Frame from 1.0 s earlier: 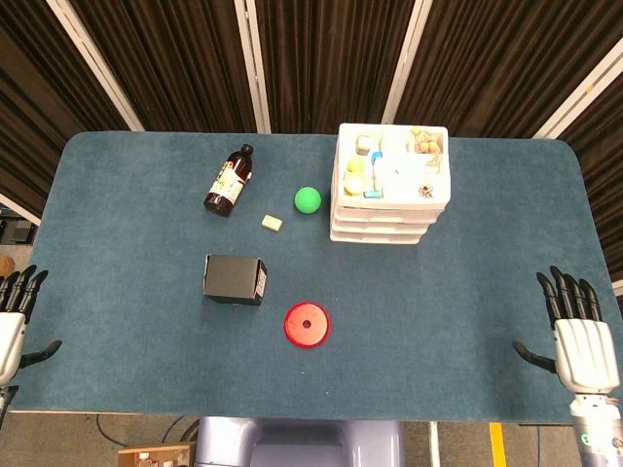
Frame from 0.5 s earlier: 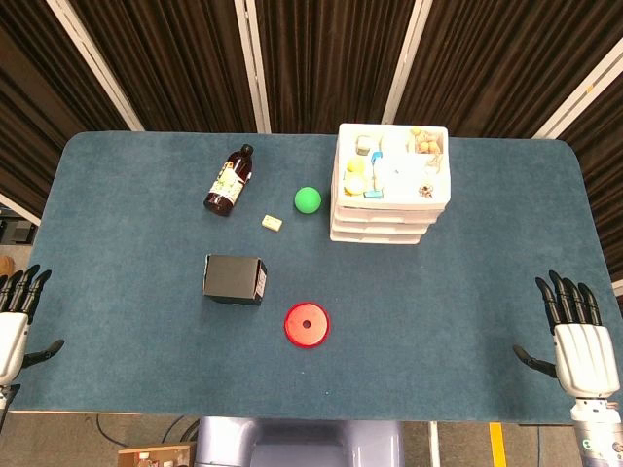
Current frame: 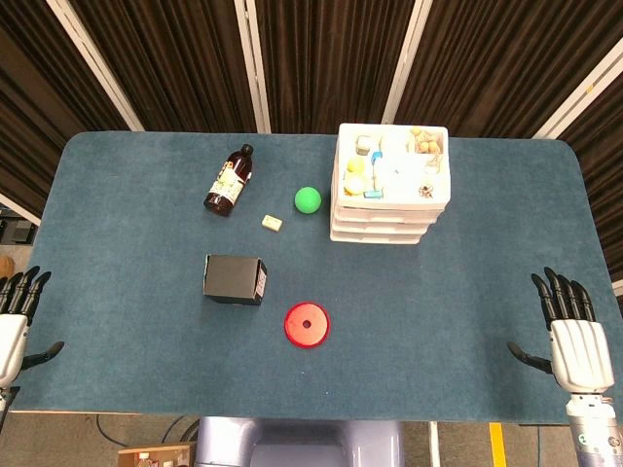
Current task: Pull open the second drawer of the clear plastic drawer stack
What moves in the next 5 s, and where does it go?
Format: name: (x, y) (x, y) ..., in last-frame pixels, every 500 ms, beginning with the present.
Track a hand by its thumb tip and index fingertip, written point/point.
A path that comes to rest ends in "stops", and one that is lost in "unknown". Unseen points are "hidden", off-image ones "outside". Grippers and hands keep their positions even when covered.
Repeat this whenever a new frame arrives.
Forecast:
left robot hand: (64, 342)/(51, 272) (70, 344)/(56, 273) (74, 346)/(62, 275) (77, 347)/(64, 275) stops
right robot hand: (508, 342)/(531, 274) (481, 316)/(489, 251) (398, 297)/(401, 242) (369, 290)/(372, 238) (360, 275)/(359, 231) (363, 270)/(360, 228) (370, 269)/(374, 226) (365, 267)/(366, 225) (363, 269)/(361, 231) (362, 284)/(363, 240) (368, 296)/(374, 245)

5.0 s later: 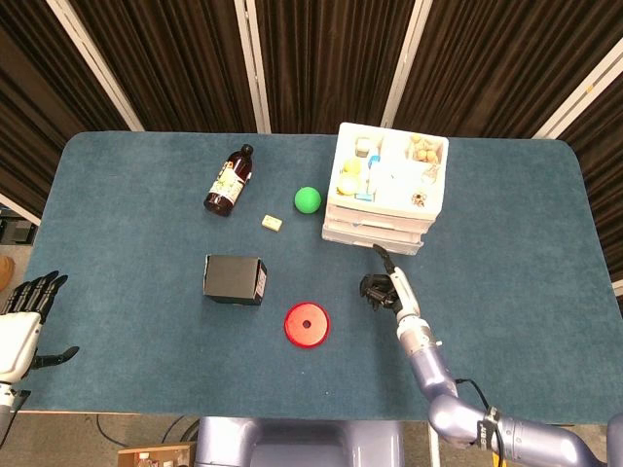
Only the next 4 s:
clear plastic drawer with small items: (378, 208) (378, 208) (378, 208) (378, 211) (375, 221) (371, 243) stops
right robot hand: (368, 296)/(374, 245) (383, 292)/(390, 233) (401, 275)/(398, 234) (406, 272)/(398, 243) (403, 281)/(393, 254) (403, 303)/(391, 275) (405, 311)/(404, 264) (439, 317)/(456, 254) (484, 325)/(508, 262)

